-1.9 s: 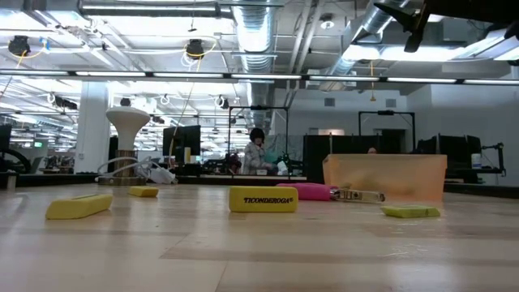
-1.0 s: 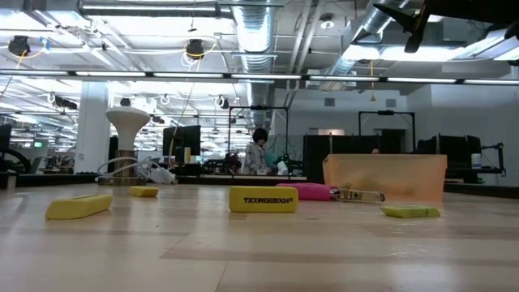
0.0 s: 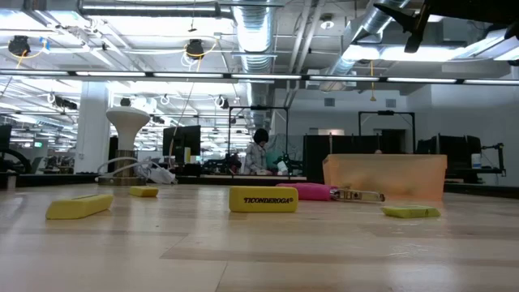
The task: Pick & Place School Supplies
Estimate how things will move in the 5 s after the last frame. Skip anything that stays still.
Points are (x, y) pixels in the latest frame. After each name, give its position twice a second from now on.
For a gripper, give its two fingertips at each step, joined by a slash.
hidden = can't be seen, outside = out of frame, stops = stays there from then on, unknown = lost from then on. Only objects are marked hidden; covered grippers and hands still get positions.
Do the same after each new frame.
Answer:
pink-handled hole punch: (328, 193) (328, 193) (328, 193) (328, 193) (328, 193) (326, 193) (323, 192) (319, 191) (272, 161) (213, 124) (154, 88)
robot's left gripper: outside (130, 111)/(102, 97) (227, 124)/(222, 119) (279, 152)/(275, 150) (283, 168)/(279, 167) (290, 181)/(286, 181) (293, 184)/(289, 185) (290, 196)/(288, 197) (290, 146)/(290, 145) (210, 90)/(212, 89) (129, 84)/(132, 82)

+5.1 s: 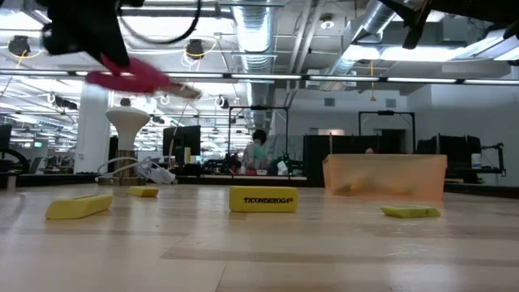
pink-handled hole punch: (142, 80) (47, 36) hidden hidden hidden hidden hidden hidden hidden hidden hidden
robot's left gripper: (125, 70)/(127, 68) outside outside outside outside outside outside outside (145, 60)/(141, 53) (228, 75)/(233, 68) (245, 71)/(251, 63)
robot's right gripper: outside outside outside outside outside outside outside outside outside outside outside/(319, 5)

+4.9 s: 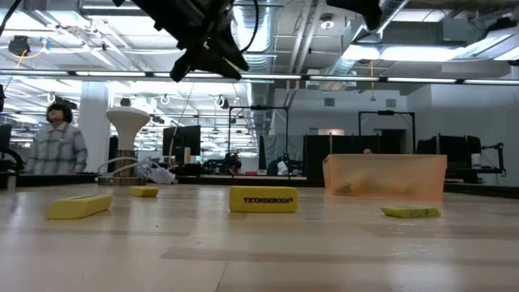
robot's left gripper: (242, 77)/(248, 70) (242, 65)/(247, 59) (203, 49)/(206, 45) (176, 46)/(179, 42) (181, 55)/(184, 50) stops
robot's right gripper: outside/(325, 1) outside/(288, 20) (282, 6)/(286, 30) (274, 73)/(276, 96) (257, 115)/(259, 135) (247, 131)/(250, 150) (255, 134)/(252, 153) (258, 151)/(253, 165) (260, 159)/(253, 172) (254, 210)/(247, 217) (238, 213)/(238, 215)

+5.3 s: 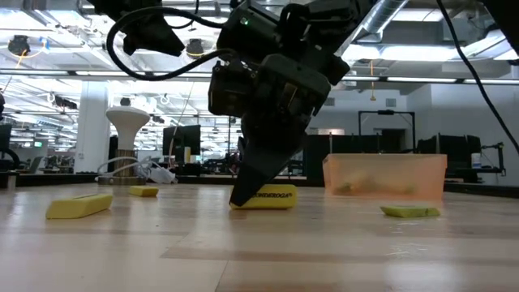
yellow Ticonderoga eraser: (263, 196) (260, 117) (431, 56) hidden hidden hidden hidden hidden hidden hidden hidden
robot's right gripper: (241, 212)/(241, 213) (239, 122)/(239, 124) (394, 72)/(393, 76) outside outside outside outside outside (401, 97)/(401, 97) (401, 160)/(401, 160) (386, 179)/(386, 179)

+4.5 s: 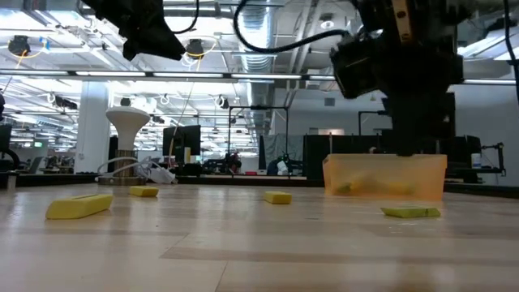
robot's left gripper: (182, 59)/(185, 54) (182, 61)/(185, 56) (182, 61)/(185, 56) (182, 61)/(185, 56) (182, 61)/(185, 56) (182, 61)/(185, 56) (182, 61)/(185, 56) (182, 61)/(185, 56) (180, 69)/(183, 65) (184, 66)/(187, 61) (185, 65)/(187, 60)
robot's right gripper: (401, 160)/(401, 160) (386, 179)/(386, 179) (391, 163)/(391, 163) (409, 180)/(409, 180) (396, 191)/(396, 191) (403, 195)/(403, 195) (411, 211)/(411, 211) (432, 223)/(432, 223) (456, 236)/(456, 236) (420, 207)/(420, 207) (410, 200)/(410, 200)

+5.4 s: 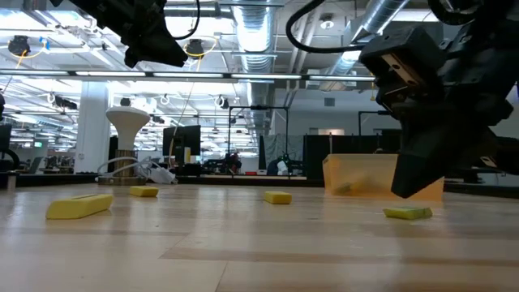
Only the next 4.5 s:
worn, marked yellow eraser: (408, 213) (408, 213) (408, 213) (407, 213) (403, 212) (393, 211) (385, 209) stops
robot's right gripper: (397, 198)/(397, 198) (413, 214)/(413, 214) (433, 222)/(433, 222) (456, 243)/(456, 243) (414, 210)/(414, 210) (415, 227)/(415, 227) (421, 256)/(421, 256) (340, 133)/(340, 133) (290, 148)/(290, 148) (265, 179)/(265, 179)

